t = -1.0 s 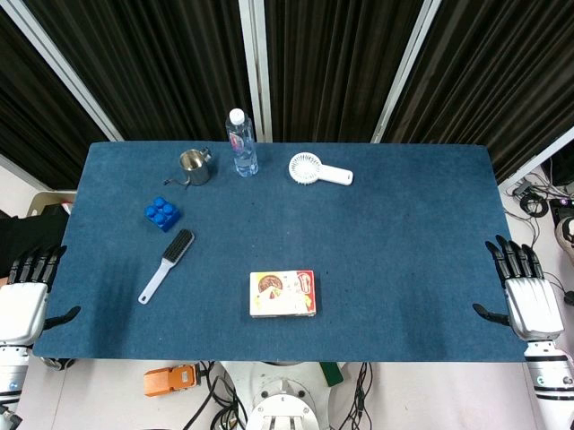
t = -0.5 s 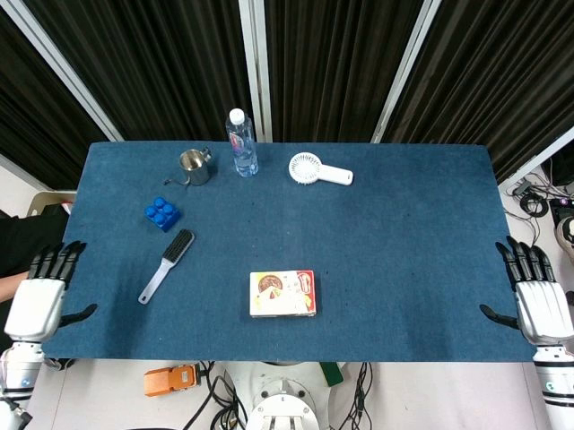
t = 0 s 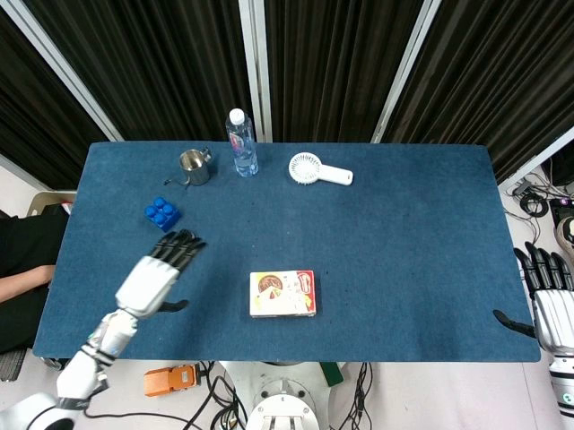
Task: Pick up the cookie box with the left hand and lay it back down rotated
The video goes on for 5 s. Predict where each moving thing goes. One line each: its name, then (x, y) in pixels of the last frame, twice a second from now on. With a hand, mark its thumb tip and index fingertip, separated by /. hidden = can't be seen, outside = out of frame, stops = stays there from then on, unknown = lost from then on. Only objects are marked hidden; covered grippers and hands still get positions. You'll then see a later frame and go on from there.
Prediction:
cookie box: (283, 294) (283, 294) (283, 294) (283, 294) (283, 292) (289, 286) (305, 266) (301, 242) (286, 240) (272, 241) (262, 243)
left robot hand: (188, 302)/(205, 243) (253, 308)/(279, 252) (290, 326)/(316, 270) (294, 319)/(315, 263) (297, 317)/(315, 262) (303, 309)/(322, 260) (319, 286)/(330, 232) (310, 256)/(307, 202) (294, 256)/(291, 204) (278, 258)/(275, 204) (266, 265)/(262, 205)

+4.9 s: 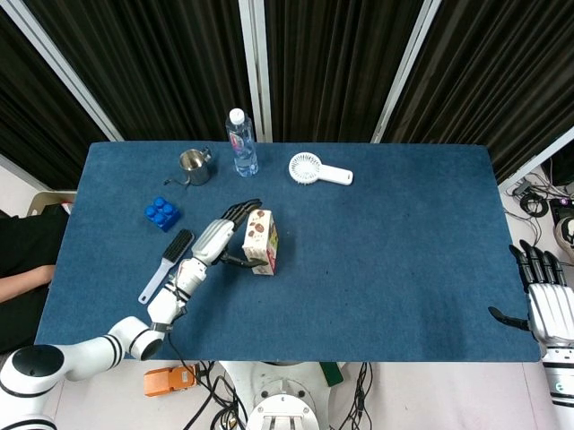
cookie box: (261, 242) (265, 247) (262, 247) (262, 247) (261, 247) (275, 242) (291, 237) (292, 243) stops
left robot hand: (267, 263)/(262, 203) (260, 271)/(265, 211) (247, 273)/(270, 210) (256, 275)/(283, 216) (259, 269)/(277, 219) (274, 259)/(283, 212) (285, 253)/(285, 207) (280, 261)/(283, 215) (257, 265)/(259, 209) (176, 266)/(170, 208) (127, 267)/(117, 207)

